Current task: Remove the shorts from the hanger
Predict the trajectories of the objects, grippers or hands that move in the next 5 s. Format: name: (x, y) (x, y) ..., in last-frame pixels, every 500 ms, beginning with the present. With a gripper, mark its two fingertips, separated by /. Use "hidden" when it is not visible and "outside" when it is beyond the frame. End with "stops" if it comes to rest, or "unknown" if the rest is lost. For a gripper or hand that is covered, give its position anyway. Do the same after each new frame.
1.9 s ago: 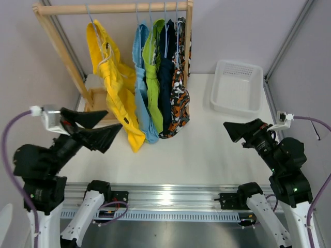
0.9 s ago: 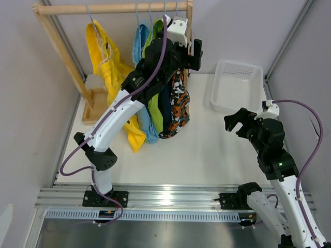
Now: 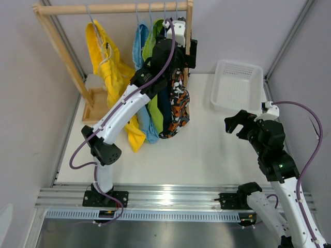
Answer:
orange camouflage shorts: (178, 88) (179, 86) (176, 83) (167, 85) (147, 116) (145, 134) (156, 132) (173, 125) (177, 126) (198, 110) (227, 86)
light blue wire hanger: (178, 37) (180, 36) (175, 33) (160, 44) (148, 81) (143, 99) (144, 98) (150, 98) (143, 86) (148, 73) (130, 73)
robot's left gripper: (173, 50)/(194, 53) (180, 53)/(182, 54) (175, 49)/(175, 49) (153, 51)/(153, 51) (136, 102)/(136, 102) (128, 121)/(128, 121) (133, 116)/(133, 116) (131, 122)/(131, 122) (126, 125)/(126, 125) (147, 80)/(147, 80) (87, 94)/(87, 94)
robot's right gripper: (226, 119)/(244, 123) (226, 120)/(244, 124) (227, 119)/(245, 124) (227, 118)/(245, 123) (218, 110)/(232, 102) (206, 99)/(218, 88) (203, 91)/(203, 91) (239, 76)/(239, 76) (233, 79)/(233, 79) (206, 85)/(206, 85) outside

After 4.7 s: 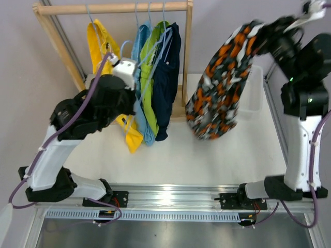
orange camouflage shorts: (221, 85) (232, 87) (239, 88) (239, 89) (240, 89) stops
yellow shorts: (114, 85) (115, 85) (114, 85) (114, 85) (116, 85) (116, 83) (114, 82) (113, 78) (113, 75) (115, 77) (116, 81)
light blue wire hanger: (144, 75) (116, 72) (92, 76) (77, 85) (79, 76) (90, 57) (82, 50) (79, 44) (79, 40) (81, 40) (77, 44)
light blue wire hanger: (99, 42) (99, 42) (98, 42) (97, 42) (99, 42) (99, 41) (95, 40) (94, 38) (94, 34) (98, 37) (98, 41)
robot's left gripper: (134, 97)/(134, 97) (74, 93)/(74, 93) (99, 96)/(99, 96) (76, 106)/(76, 106) (86, 97)/(86, 97) (95, 67)/(95, 67) (84, 63)/(84, 63) (83, 60)/(83, 60) (84, 55)/(84, 55) (84, 51)/(90, 50) (73, 51)/(95, 46)
robot's right gripper: (246, 25)/(246, 25) (254, 23)/(254, 23) (231, 82)/(241, 91) (229, 81)/(241, 88) (225, 88)/(237, 95) (219, 94)/(231, 99) (204, 100)/(217, 104) (195, 104)/(210, 107) (193, 105)/(208, 108) (192, 108)/(207, 110) (192, 113)/(206, 115)

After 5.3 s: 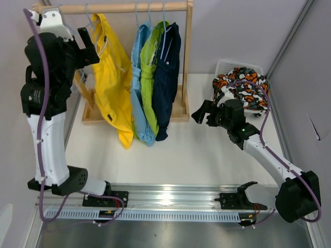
yellow shorts: (114, 82) (115, 82) (114, 82) (115, 82) (118, 81) (118, 77) (121, 79) (122, 91) (118, 116) (121, 135) (127, 147)
light blue wire hanger: (71, 45) (68, 45) (70, 44) (71, 44) (75, 44) (72, 44) (66, 45) (63, 46) (64, 47) (67, 48) (68, 48)
light blue wire hanger: (96, 41) (97, 41) (96, 41) (96, 41) (101, 39) (103, 32) (111, 32) (116, 45) (113, 75) (118, 104) (109, 131)
robot's left gripper: (67, 50)/(93, 46) (94, 55)/(117, 54) (99, 60)/(119, 58) (87, 52)/(109, 48) (110, 51)/(110, 51) (108, 40)/(108, 40) (122, 42)/(122, 42) (122, 63)/(122, 63) (107, 99)/(107, 99) (124, 129)/(124, 129) (107, 163)/(107, 163)
robot's right gripper: (192, 115)/(207, 117) (195, 119)/(209, 120) (196, 123)/(211, 123) (195, 124)/(210, 124) (198, 124)/(213, 125) (199, 125)/(213, 126) (199, 125)/(214, 126) (200, 124)/(214, 125) (198, 125)/(211, 124) (187, 112)/(195, 97) (173, 102)/(182, 88)

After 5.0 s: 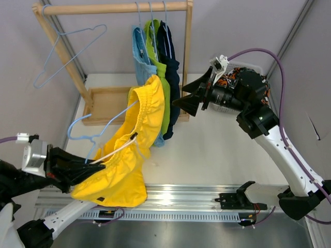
yellow shorts: (127, 147) (131, 152) (132, 142) (141, 145) (140, 149) (144, 151) (157, 133) (169, 135) (142, 145) (135, 152) (138, 158)
light blue wire hanger: (109, 132) (119, 135) (111, 119) (121, 120) (122, 125) (123, 126) (130, 109) (137, 95) (107, 83) (109, 71) (122, 78)
robot's left gripper: (106, 163)/(106, 163) (113, 165)/(113, 165) (104, 149)/(104, 149) (110, 150)/(110, 150) (109, 156)/(109, 156) (110, 157)/(110, 157) (113, 140)/(113, 140) (119, 128)/(119, 128) (100, 127)/(100, 127) (110, 109)/(110, 109) (120, 121)/(120, 121)
robot's right gripper: (173, 102)/(182, 88) (165, 106)/(172, 91) (173, 121)/(180, 104) (177, 119)/(182, 98) (184, 114)/(196, 93) (178, 109)/(188, 92) (215, 89)/(215, 89) (231, 91)/(231, 91) (193, 126)/(199, 115) (172, 134)/(180, 116) (162, 93)/(169, 73)

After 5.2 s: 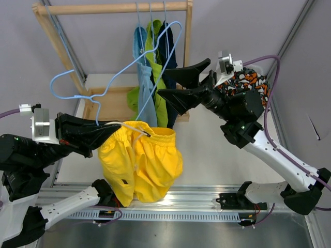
yellow shorts: (140, 161) (143, 164) (143, 175) (142, 172) stops
light blue wire hanger: (65, 48) (65, 48) (65, 48) (65, 48) (65, 48) (65, 48) (65, 48) (65, 48) (65, 48) (60, 54) (59, 54)
light blue wire hanger: (127, 83) (137, 87) (139, 94) (146, 95) (132, 84) (90, 78) (93, 65) (100, 43) (104, 40) (99, 45) (99, 46)
robot's left gripper: (122, 123)/(122, 123) (131, 125)/(131, 125) (122, 111)/(130, 136) (133, 116)/(136, 123) (128, 105)/(128, 105) (80, 92)/(80, 92) (94, 71)/(94, 71) (105, 47)/(105, 47) (107, 45)/(107, 45) (100, 57)/(108, 56) (87, 62)/(110, 60)
robot's right gripper: (159, 89)/(165, 70) (155, 80)/(157, 74) (156, 80)/(156, 80) (163, 80)/(163, 80) (167, 91)/(170, 77) (185, 97)/(189, 84) (197, 117)/(201, 103) (192, 120)/(199, 109) (186, 122)/(194, 112) (190, 124)/(196, 113) (193, 128)/(198, 116)

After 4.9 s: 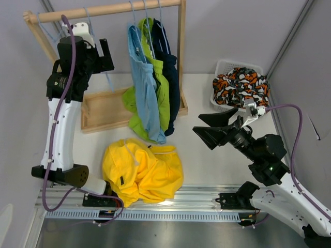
yellow shorts: (142, 172) (142, 172) (142, 172) (144, 169) (185, 126) (237, 69) (227, 83) stops
robot's left gripper: (88, 61)/(110, 59) (76, 90)/(101, 92) (87, 95)/(110, 100) (88, 98)/(111, 104) (88, 100)/(111, 108) (103, 98)/(122, 109) (109, 94)/(127, 106) (115, 57)/(136, 59) (127, 51)/(145, 49) (130, 43)/(146, 40) (138, 40)/(138, 40)
robot's right gripper: (193, 127)/(199, 115) (150, 134)/(164, 123) (141, 166)/(157, 155) (141, 174)/(141, 174) (198, 81)/(198, 81) (241, 9)/(241, 9) (236, 83)/(236, 84) (236, 76)/(253, 83) (247, 95)/(265, 101) (242, 106)/(260, 110) (241, 107)/(260, 111)

